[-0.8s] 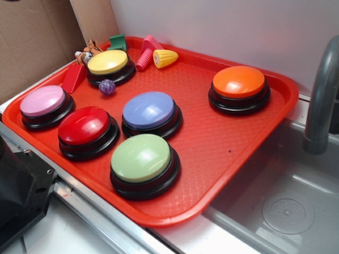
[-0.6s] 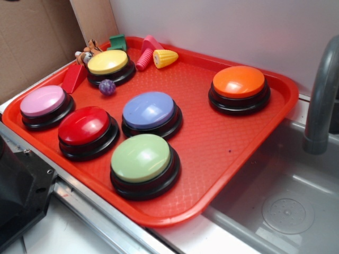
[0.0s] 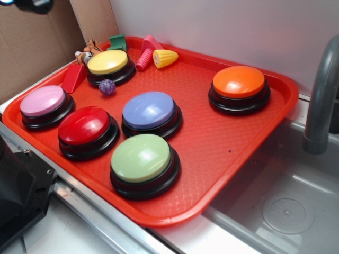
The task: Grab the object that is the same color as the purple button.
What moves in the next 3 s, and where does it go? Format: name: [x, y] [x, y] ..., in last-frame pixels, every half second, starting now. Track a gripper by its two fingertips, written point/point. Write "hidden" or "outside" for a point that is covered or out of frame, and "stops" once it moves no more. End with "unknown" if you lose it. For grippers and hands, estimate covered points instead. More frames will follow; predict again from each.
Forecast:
robot's right gripper: [12, 7]/[43, 12] [48, 22]/[83, 23] [75, 44]/[113, 40] [83, 73]/[121, 65] [91, 89]/[128, 82] [93, 96]/[129, 90] [94, 98]/[125, 92]

